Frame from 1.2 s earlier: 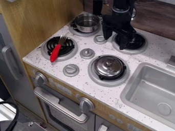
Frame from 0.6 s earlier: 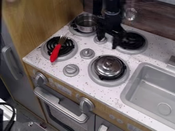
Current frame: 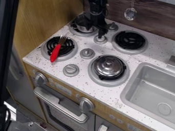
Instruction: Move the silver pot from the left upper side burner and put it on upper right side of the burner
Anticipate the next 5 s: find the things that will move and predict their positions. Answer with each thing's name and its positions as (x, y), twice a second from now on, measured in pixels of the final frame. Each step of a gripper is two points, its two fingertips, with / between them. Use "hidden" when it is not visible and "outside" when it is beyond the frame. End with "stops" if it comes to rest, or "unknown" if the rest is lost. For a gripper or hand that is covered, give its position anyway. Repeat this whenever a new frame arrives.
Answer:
silver pot: (87, 23) (87, 23) (87, 21) (85, 18) (84, 17) (83, 16) (83, 18) (84, 21) (85, 23) (95, 27) (111, 32)
black robot gripper: (88, 30)/(100, 38) (82, 23)/(94, 31) (85, 26)/(96, 34) (85, 28)/(96, 36) (86, 25)/(97, 32) (88, 20)/(99, 25) (89, 21)/(98, 26) (90, 24)/(97, 28) (90, 26)/(96, 31) (100, 30)/(105, 35) (117, 35)/(121, 41)

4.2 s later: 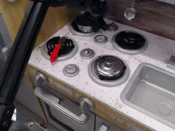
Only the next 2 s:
silver pot: (86, 24) (101, 29) (117, 34) (129, 38) (130, 40)
black robot gripper: (91, 27)/(95, 32) (107, 32)/(111, 37) (123, 37)/(127, 43) (135, 41)/(140, 49) (129, 41)/(138, 52)

